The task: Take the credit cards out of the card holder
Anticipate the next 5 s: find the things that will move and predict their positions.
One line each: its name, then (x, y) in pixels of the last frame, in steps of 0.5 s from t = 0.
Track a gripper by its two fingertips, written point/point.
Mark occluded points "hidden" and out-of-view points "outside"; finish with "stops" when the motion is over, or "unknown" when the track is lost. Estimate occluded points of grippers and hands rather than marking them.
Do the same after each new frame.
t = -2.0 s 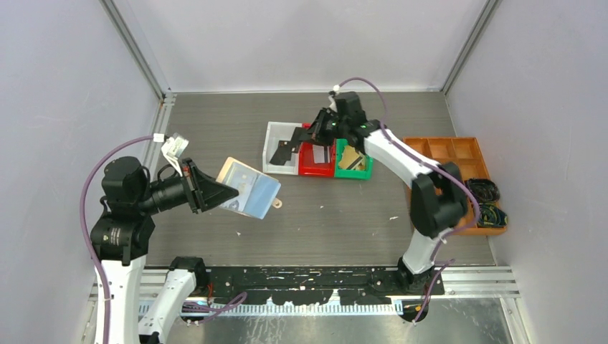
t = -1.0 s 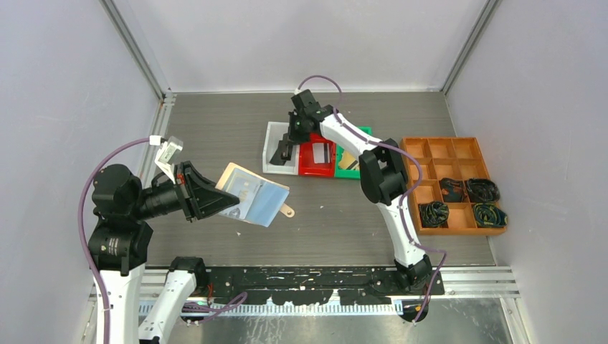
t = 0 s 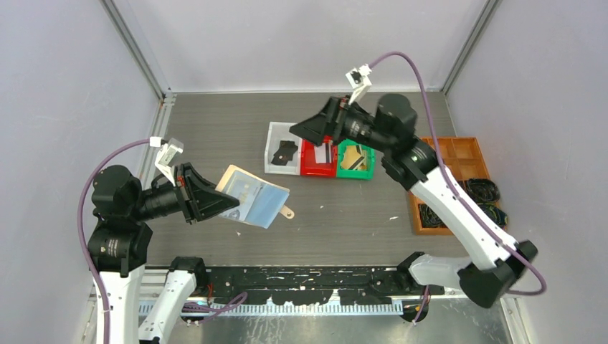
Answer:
robot's left gripper: (238, 196)/(239, 198) (238, 199)/(239, 201) (238, 197)/(239, 200) (236, 195)/(238, 198) (237, 198)/(240, 204) (233, 193)/(236, 197) (238, 198)/(240, 203) (224, 183)/(230, 187) (234, 195)/(238, 201) stops
robot's right gripper: (290, 129)/(306, 125) (269, 188)/(271, 178) (257, 203)/(258, 199) (254, 197)/(255, 197) (256, 197)/(256, 197) (256, 198)/(257, 197) (256, 200)/(257, 200) (257, 201)/(257, 201) (257, 202)/(257, 202) (257, 202)/(257, 202) (270, 194)/(277, 189)

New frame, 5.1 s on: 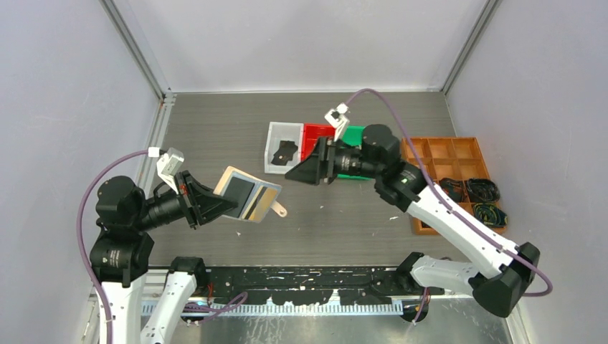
tan card holder: (247, 195) (249, 196) (256, 198) (259, 204) (259, 205) (255, 199) (245, 184) (244, 180) (244, 176) stops
second black card: (237, 196) (238, 195) (241, 195) (240, 199) (240, 203) (239, 198) (237, 185) (237, 180) (237, 177) stops
robot's left gripper: (236, 199)/(237, 200) (239, 198)/(239, 199) (242, 198)/(242, 199) (242, 200)/(243, 203) (244, 205)/(244, 206) (244, 201)/(244, 202) (238, 187)/(239, 187) (241, 183)/(241, 183) stops
robot's right gripper: (285, 176)/(294, 173) (266, 189)/(272, 181) (254, 192)/(255, 188) (251, 195)/(251, 195) (251, 199)/(251, 198) (248, 197)/(253, 189) (270, 170)/(274, 166) (251, 186)/(254, 187) (248, 184)/(249, 185) (246, 181)/(246, 181) (244, 183)/(244, 184)

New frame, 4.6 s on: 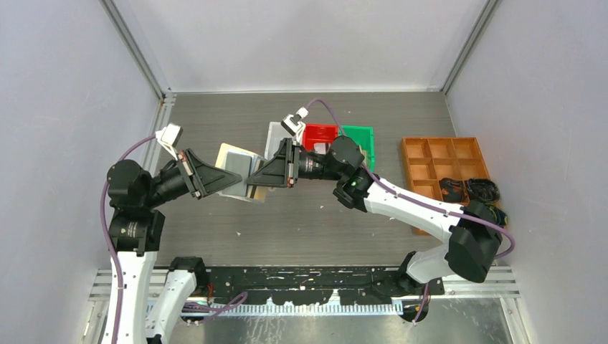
tan card holder: (242, 173) (239, 176) (240, 178) (241, 177) (240, 179) (234, 182) (230, 184) (235, 183) (235, 183) (231, 181) (229, 176)
second black card: (236, 173) (232, 177) (234, 178) (235, 178) (235, 181) (234, 184) (232, 185) (232, 185) (231, 184) (228, 182) (226, 178)
robot's left gripper: (242, 176)/(242, 176) (243, 180)/(243, 180) (244, 181)/(244, 180) (245, 184)/(245, 183) (244, 184)/(244, 184) (242, 187)/(243, 187) (242, 189)/(242, 190) (242, 186)/(242, 187) (242, 186)/(242, 187) (240, 186)/(240, 187) (237, 179)/(238, 181)
robot's right gripper: (246, 181)/(246, 182) (243, 185)/(243, 185) (245, 186)/(245, 186) (250, 187)/(250, 187) (257, 190)/(258, 190) (259, 185)/(258, 187) (247, 184)/(247, 186) (245, 186)/(244, 189) (244, 188)/(244, 190) (242, 188)/(240, 189) (238, 181)/(236, 183)

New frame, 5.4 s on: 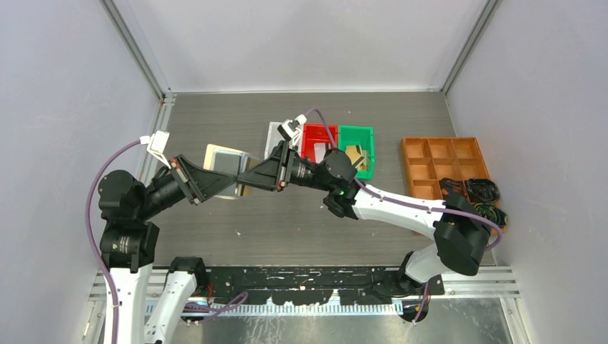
tan card holder: (228, 172) (227, 176) (241, 193) (244, 197) (253, 201) (255, 203) (244, 186) (236, 176) (235, 174) (238, 175) (241, 177)
second black card: (225, 174) (225, 178) (233, 194) (233, 197) (237, 201) (240, 202) (236, 187) (235, 178) stops
robot's left gripper: (236, 175)/(236, 176) (235, 179)/(236, 179) (240, 197)/(240, 198) (241, 202)/(241, 203) (240, 200)/(241, 203) (240, 202)/(240, 203) (234, 183)/(236, 183) (235, 177)/(236, 177) stops
robot's right gripper: (237, 177)/(236, 179) (242, 172)/(242, 174) (262, 170)/(265, 157) (242, 188)/(244, 182) (247, 189)/(248, 189) (252, 192)/(252, 190) (278, 160)/(283, 157) (248, 180)/(251, 182) (244, 180)/(245, 182) (245, 185)/(245, 187) (241, 184)/(239, 187)

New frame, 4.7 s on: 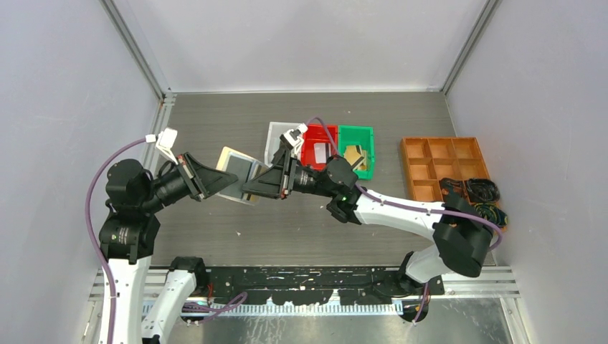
robot's right gripper: (243, 186)/(242, 188) (242, 184)/(240, 187) (250, 185)/(249, 187) (250, 187)/(250, 188) (246, 184)/(245, 186) (245, 182)/(244, 184) (248, 176)/(247, 177) (248, 169)/(248, 170) (256, 173)/(256, 174) (260, 174)/(260, 175) (255, 172)/(254, 174)

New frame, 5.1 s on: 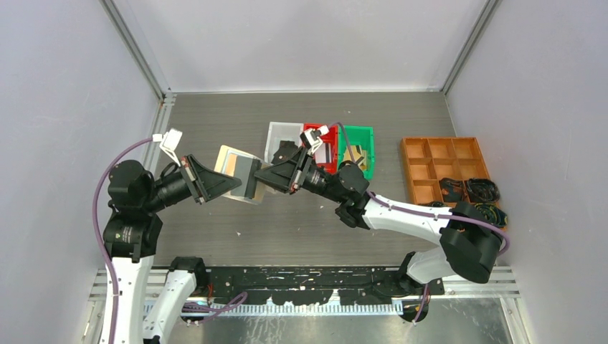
tan card holder: (240, 175) (240, 176) (239, 174) (237, 176) (236, 181) (236, 181) (236, 181) (239, 189) (243, 200) (246, 208) (237, 189)
second black card: (246, 177) (248, 178) (276, 166) (294, 146) (288, 145) (288, 148) (288, 151) hidden hidden hidden hidden
robot's left gripper: (239, 179)/(240, 179) (238, 180)/(239, 180) (238, 177)/(239, 177) (235, 181)/(236, 182) (233, 187)/(234, 187) (233, 186)/(234, 187) (233, 186)/(234, 187) (235, 190)/(236, 191) (239, 210)/(240, 211) (237, 211)/(240, 221) (238, 197)/(242, 204)
robot's right gripper: (255, 173)/(254, 174) (251, 178)/(251, 178) (286, 165)/(286, 165) (296, 134)/(297, 134) (288, 148)/(288, 148) (283, 148)/(283, 148) (280, 143)/(290, 143) (270, 128)/(287, 118) (253, 201)/(254, 181) (245, 205)/(245, 204) (243, 177)/(243, 177)

